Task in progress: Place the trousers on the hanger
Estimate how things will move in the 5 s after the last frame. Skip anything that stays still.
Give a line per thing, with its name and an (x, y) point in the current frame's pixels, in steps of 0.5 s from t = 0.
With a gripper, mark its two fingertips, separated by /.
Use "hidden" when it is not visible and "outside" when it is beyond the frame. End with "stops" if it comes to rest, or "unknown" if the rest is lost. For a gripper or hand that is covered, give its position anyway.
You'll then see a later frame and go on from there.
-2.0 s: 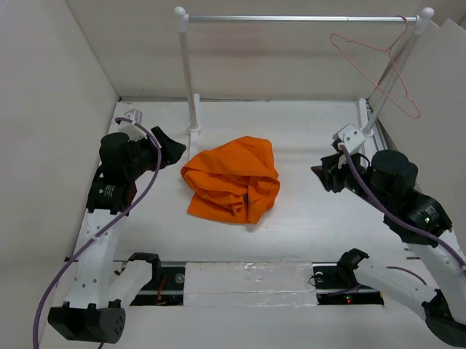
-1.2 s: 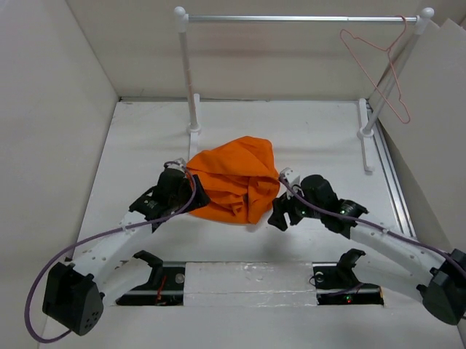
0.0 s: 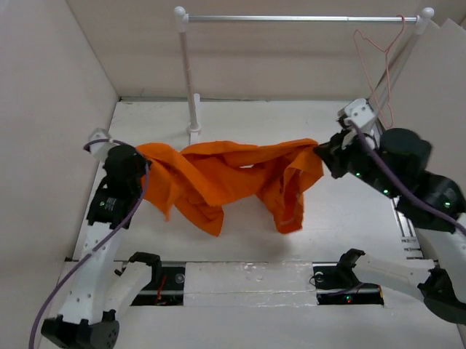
orange trousers: (227, 177) (268, 218) (261, 214) (261, 214) (260, 214) (259, 214) (251, 214) (244, 214) (240, 200) (237, 199) (235, 202)
robot's left gripper: (140, 155)/(142, 154) (120, 157)/(122, 155) (146, 183)/(163, 171) (145, 129)/(168, 117) (163, 169)/(180, 160) (171, 189)/(188, 180) (178, 199)/(190, 194) (165, 165)/(167, 164) (124, 107)/(126, 106) (126, 112)/(128, 111) (120, 130)/(121, 129)
robot's right gripper: (316, 145)/(316, 145) (362, 141)/(362, 141) (335, 154)/(335, 154) (240, 205)/(249, 189) (202, 201)/(208, 182) (206, 217)/(206, 217) (237, 258)/(237, 240) (249, 210)/(260, 191) (322, 173)/(322, 173) (333, 177)/(354, 180) (343, 171)/(343, 171)

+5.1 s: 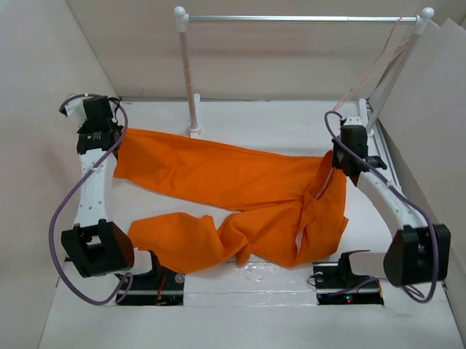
orange trousers: (234, 202) (236, 195) (236, 198) (234, 198) (239, 198) (246, 199) (246, 199) (246, 199) (249, 199) (259, 198) (262, 195)
pink wire hanger: (375, 65) (374, 65) (374, 65) (374, 65) (370, 65) (361, 67) (362, 68) (361, 65) (359, 66) (364, 67) (364, 69)
white clothes rack with metal rail: (297, 76) (297, 76) (297, 76) (297, 76) (292, 77) (284, 79) stops
robot's left gripper: (108, 134)/(109, 132) (105, 134)/(106, 132) (117, 133)/(130, 120) (234, 155)/(253, 154) (202, 163)/(214, 154) (199, 160)/(210, 150) (218, 157)/(232, 151) (191, 143)/(208, 137) (166, 153)/(182, 146) (170, 155)/(187, 147) (144, 170)/(154, 161)
robot's right gripper: (342, 159)/(342, 159) (377, 151)/(389, 155) (326, 158)/(332, 157) (315, 193)/(335, 190) (376, 195)/(376, 195) (375, 186)/(395, 197) (336, 161)/(348, 163) (334, 150)/(351, 152) (342, 153)/(342, 153) (373, 144)/(373, 145) (315, 148)/(315, 148)

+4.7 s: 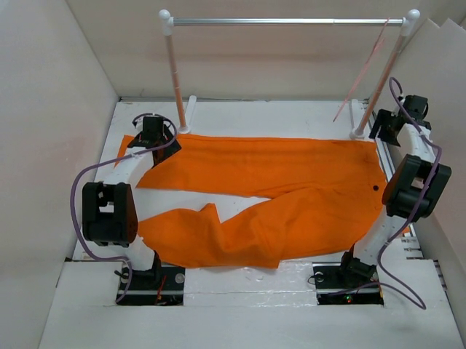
orange trousers: (262, 195) (262, 195) (262, 195) (262, 192) (275, 188) (275, 188) (275, 188) (275, 188) (274, 188) (268, 186) (264, 186)
pink wire hanger: (363, 68) (365, 70) (356, 69) (358, 69) (354, 63) (358, 70) (356, 68) (357, 65) (356, 66) stops
robot's left gripper: (159, 159)/(175, 149) (143, 153)/(144, 152) (119, 127)/(128, 118) (121, 140)/(131, 130) (121, 169)/(135, 157) (149, 179)/(153, 175) (147, 173)/(153, 168) (151, 171)/(154, 168) (149, 167)/(151, 166) (96, 146)/(98, 144) (93, 165)/(95, 163)
robot's right gripper: (370, 137)/(387, 142) (218, 180)/(225, 169) (181, 218)/(184, 204) (170, 200)/(170, 200) (189, 156)/(196, 147) (214, 187)/(214, 187) (217, 195)/(218, 193) (216, 193)/(217, 191) (215, 191)/(217, 188) (269, 183)/(274, 180) (310, 185)/(318, 184)

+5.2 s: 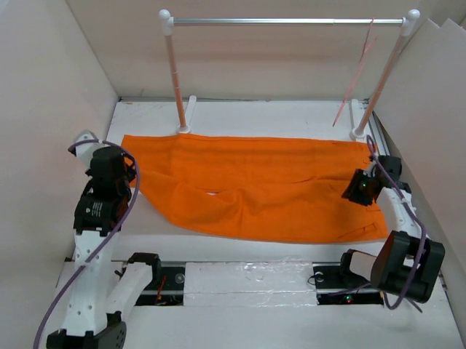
orange trousers: (262, 185) (260, 186) (260, 186) (260, 186) (260, 180) (258, 169) (259, 162) (257, 162) (257, 162) (257, 162) (252, 171)
pink wire hanger: (358, 70) (348, 64) (355, 68) (352, 70) (356, 69) (356, 68) (355, 66) (355, 65) (349, 68) (347, 71) (348, 63)
robot's left gripper: (120, 165)/(123, 164) (136, 171)/(138, 170) (129, 170)/(131, 169) (125, 170)/(127, 168) (126, 170)/(129, 169) (112, 159)/(114, 157) (112, 134)/(114, 132) (107, 150)/(123, 136) (125, 199)/(138, 182) (132, 185)/(135, 179) (123, 190)/(125, 188)
robot's right gripper: (342, 195)/(347, 198) (400, 227)/(406, 234) (395, 232)/(401, 241) (391, 234)/(391, 234) (399, 179)/(399, 179) (395, 152)/(395, 152) (389, 125)/(391, 126) (377, 133)/(379, 134) (338, 168)/(349, 174) (341, 177)/(351, 185) (346, 180)/(346, 180)

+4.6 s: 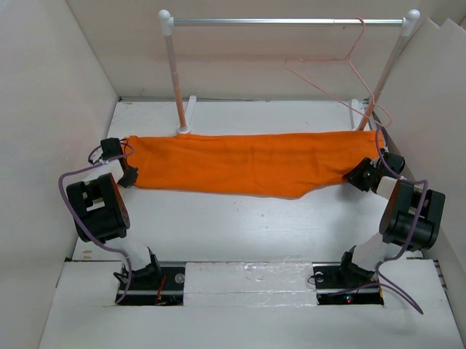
orange trousers: (257, 162) (251, 174) (249, 184) (248, 190) (247, 190) (241, 190) (226, 191) (228, 190) (237, 190) (222, 197) (206, 204)
pink wire hanger: (343, 73) (350, 60) (352, 59) (349, 64) (342, 70) (343, 69) (339, 66) (338, 65) (340, 69) stops
robot's left gripper: (132, 183)/(133, 182) (117, 199)/(118, 198) (128, 183)/(142, 168) (148, 183)/(162, 171) (125, 187)/(134, 172) (176, 157)/(178, 155) (224, 212)/(226, 212) (245, 224)/(247, 224) (280, 223)/(284, 224) (129, 148)/(140, 135) (105, 177)/(120, 157)
robot's right gripper: (344, 176)/(348, 179) (346, 186)/(346, 186) (349, 192)/(362, 203) (370, 191)/(379, 209) (376, 185)/(382, 198) (376, 185)/(376, 185) (338, 156)/(338, 156) (338, 124)/(338, 124) (309, 105)/(309, 105) (202, 117)/(202, 117) (164, 215)/(172, 206)

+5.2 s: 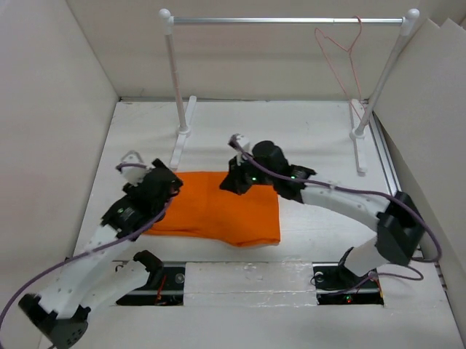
pink wire hanger: (344, 65) (342, 65) (341, 65) (346, 64) (339, 65) (340, 50) (330, 92) (315, 117) (305, 130) (297, 160) (288, 189)
robot's left gripper: (155, 189)/(173, 174) (159, 207)/(172, 192) (167, 165)/(172, 160) (215, 158)/(227, 156) (213, 167)/(227, 165) (223, 137)/(241, 134) (266, 104)/(283, 102) (300, 115)/(316, 113) (302, 119)/(312, 117) (287, 155)/(289, 154) (281, 189)/(282, 189)
robot's right gripper: (218, 188)/(218, 188) (269, 225)/(269, 225) (272, 133)/(278, 129) (354, 64)/(376, 55) (347, 92)/(347, 92) (348, 73)/(348, 73) (335, 117)/(335, 117) (317, 143)/(317, 143) (307, 152)/(307, 152) (296, 182)/(314, 172) (292, 197)/(292, 197)

